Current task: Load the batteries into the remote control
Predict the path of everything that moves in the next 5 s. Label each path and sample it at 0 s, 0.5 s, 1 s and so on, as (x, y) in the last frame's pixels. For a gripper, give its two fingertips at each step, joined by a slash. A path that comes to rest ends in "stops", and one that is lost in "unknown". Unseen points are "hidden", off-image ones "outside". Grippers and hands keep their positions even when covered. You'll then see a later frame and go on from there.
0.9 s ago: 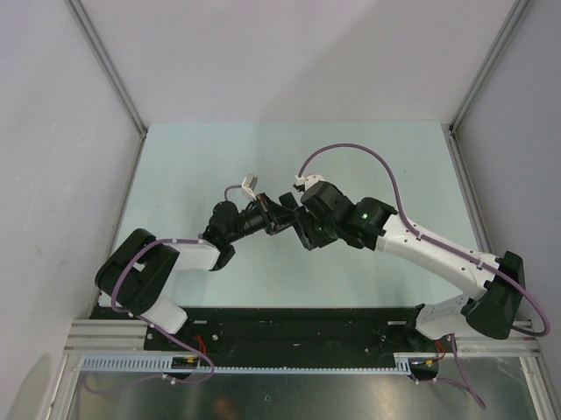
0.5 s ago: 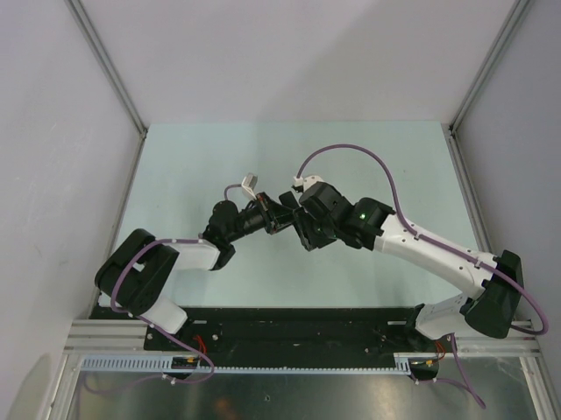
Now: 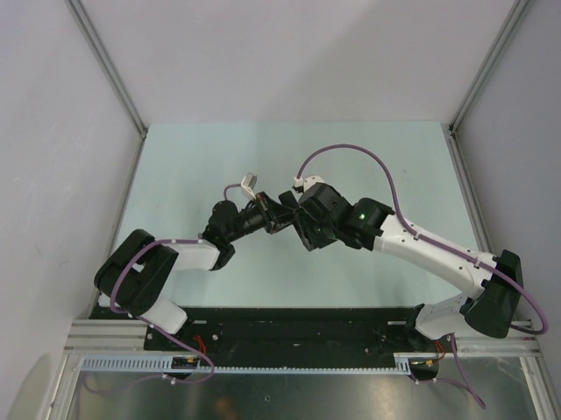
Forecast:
robot's right gripper: (306, 240)/(317, 236) (305, 241)/(316, 236) (305, 241)/(317, 235) (305, 242)/(318, 235) (302, 242)/(324, 232) (299, 231)/(328, 221) (319, 215)/(342, 216) (311, 226)/(325, 230) (308, 227)/(317, 230) (305, 231)/(313, 233) (305, 232)/(308, 233)

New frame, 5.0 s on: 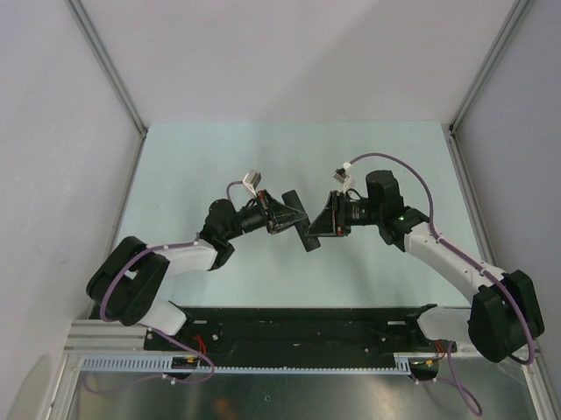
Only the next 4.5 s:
black remote control: (301, 220) (301, 221) (302, 223) (304, 225) (304, 226) (301, 225) (285, 215) (251, 225) stops
robot's left gripper: (307, 215)/(307, 214) (308, 216)/(308, 215) (311, 218)/(311, 217) (312, 220)/(312, 219) (313, 222)/(313, 221) (314, 230)/(314, 229) (288, 193)/(291, 193) (238, 225)/(241, 226) (241, 224)/(253, 226) (224, 184)/(258, 179)
robot's right gripper: (305, 233)/(307, 233) (304, 234)/(306, 235) (306, 235)/(307, 236) (307, 235)/(309, 236) (308, 235)/(309, 236) (312, 221)/(320, 226) (329, 232)/(347, 234) (339, 238)/(360, 238) (344, 240)/(366, 240) (344, 240)/(366, 240)

